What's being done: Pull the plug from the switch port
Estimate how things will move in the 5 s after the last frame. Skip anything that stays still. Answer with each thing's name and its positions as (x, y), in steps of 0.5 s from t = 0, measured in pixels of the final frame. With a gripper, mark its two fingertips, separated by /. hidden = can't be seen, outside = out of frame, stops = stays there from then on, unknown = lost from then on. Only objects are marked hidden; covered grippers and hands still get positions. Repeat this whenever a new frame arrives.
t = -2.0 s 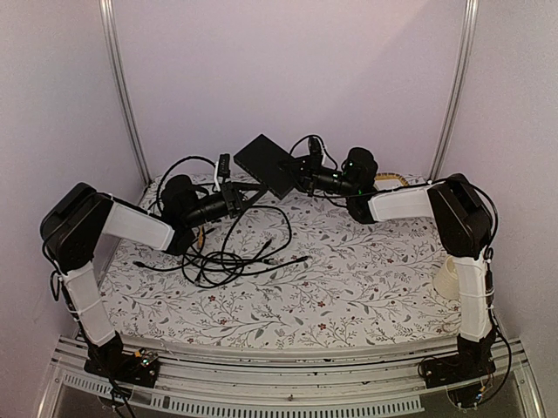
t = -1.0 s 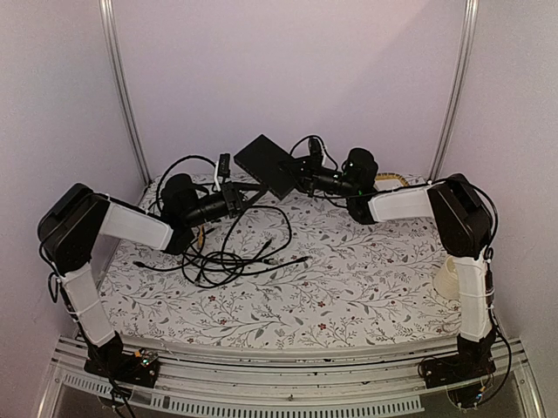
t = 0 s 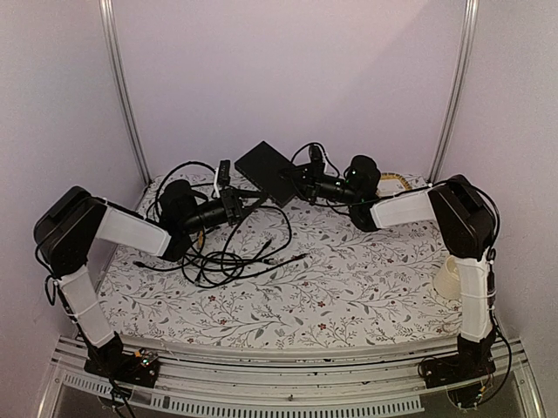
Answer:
black network switch: (269, 174) (269, 172) (269, 172) (269, 172) (271, 172) (283, 165) (285, 157) (281, 155) (277, 153) stops
black ethernet cable: (222, 258) (222, 257) (222, 257) (222, 256) (221, 255) (221, 250) (226, 245) (222, 243) (217, 241) (222, 242) (221, 245)
robot's left gripper: (264, 196)/(264, 195) (263, 195)/(263, 194) (263, 195)/(263, 194) (261, 195)/(261, 194) (261, 196)/(262, 195) (256, 189)/(256, 187) (247, 182)/(248, 179) (251, 181)/(252, 178) (255, 172)/(256, 169) (260, 173)/(261, 170) (262, 172)/(263, 170)
robot's right gripper: (284, 171)/(283, 177) (285, 170)/(284, 176) (285, 170)/(284, 176) (285, 170)/(284, 176) (285, 172)/(284, 178) (292, 166)/(291, 173) (294, 158)/(294, 164) (291, 155)/(291, 161) (287, 154)/(286, 160) (283, 151)/(283, 158) (281, 154)/(281, 160)

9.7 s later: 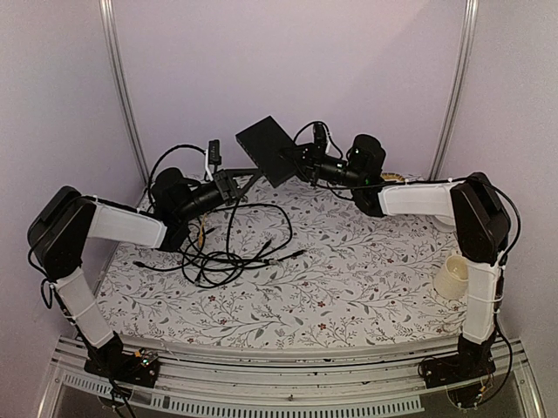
black network switch: (269, 152) (269, 150) (289, 132) (305, 121) (310, 120) (302, 127) (299, 137) (295, 141) (291, 141) (284, 140) (277, 140)
black ethernet cable: (228, 247) (228, 247) (228, 229) (230, 212) (232, 204) (227, 212) (232, 222) (231, 226) (227, 227) (222, 227) (216, 228)
robot's left gripper: (258, 173)/(259, 172) (256, 170)/(256, 169) (251, 170)/(251, 167) (243, 169)/(244, 165) (247, 169)/(248, 165) (265, 164)/(266, 159) (274, 155)/(277, 149) (277, 154)/(280, 148) (251, 145)/(255, 138) (254, 159)/(257, 151) (256, 148)/(258, 140)
robot's right gripper: (285, 149)/(285, 155) (284, 148)/(285, 154) (294, 134)/(295, 140) (320, 116)/(321, 123) (316, 121)/(317, 128) (309, 127)/(309, 134) (306, 139)/(306, 146) (304, 142)/(304, 148) (299, 144)/(299, 150) (293, 141)/(292, 148) (287, 140)/(286, 147)

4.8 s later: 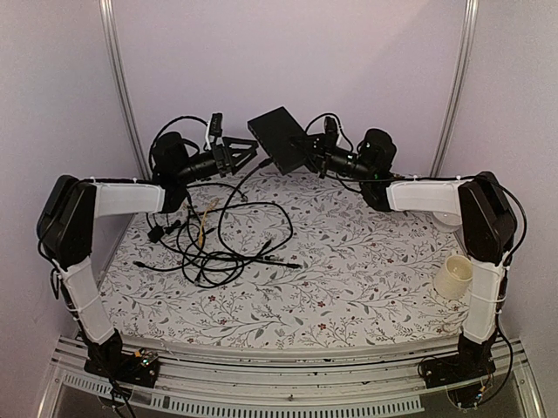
black network switch: (280, 140) (273, 140) (271, 145) (273, 151) (277, 162) (281, 164) (280, 165) (277, 169) stops
black ethernet cable: (219, 228) (212, 229) (213, 234) (216, 238) (214, 240) stops
robot's left gripper: (256, 153)/(257, 145) (259, 149)/(260, 138) (260, 142)/(260, 136) (263, 149)/(262, 145) (268, 159)/(266, 156) (271, 158)/(269, 155) (272, 159)/(271, 155) (261, 169)/(259, 162) (253, 171)/(249, 163) (251, 181)/(247, 174) (258, 190)/(257, 185)
robot's right gripper: (290, 141)/(289, 148) (282, 140)/(282, 147) (279, 146)/(278, 152) (280, 153)/(280, 158) (290, 161)/(290, 170) (291, 157)/(291, 165) (288, 159)/(288, 164) (284, 164)/(284, 170) stops

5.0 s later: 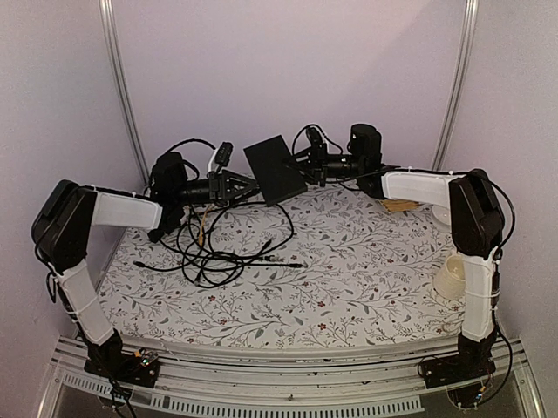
black network switch: (276, 170) (276, 170) (276, 170) (276, 168) (276, 167) (276, 166) (276, 165) (275, 165) (275, 165) (275, 159) (273, 153)
robot's left gripper: (258, 189)/(257, 184) (258, 190)/(258, 187) (258, 191)/(258, 188) (258, 190)/(258, 188) (259, 189)/(259, 188) (259, 189)/(259, 188) (257, 188)/(257, 187) (254, 185)/(254, 185) (253, 185)/(253, 185) (254, 179)/(254, 179) (255, 175)/(255, 175)
robot's right gripper: (283, 164)/(284, 170) (283, 164)/(284, 170) (284, 163)/(284, 168) (284, 161)/(285, 166) (283, 162)/(284, 167) (283, 159)/(284, 164) (285, 158)/(286, 163) (286, 156)/(287, 161) (288, 156)/(288, 162) (288, 148)/(288, 154) (286, 144)/(286, 149)

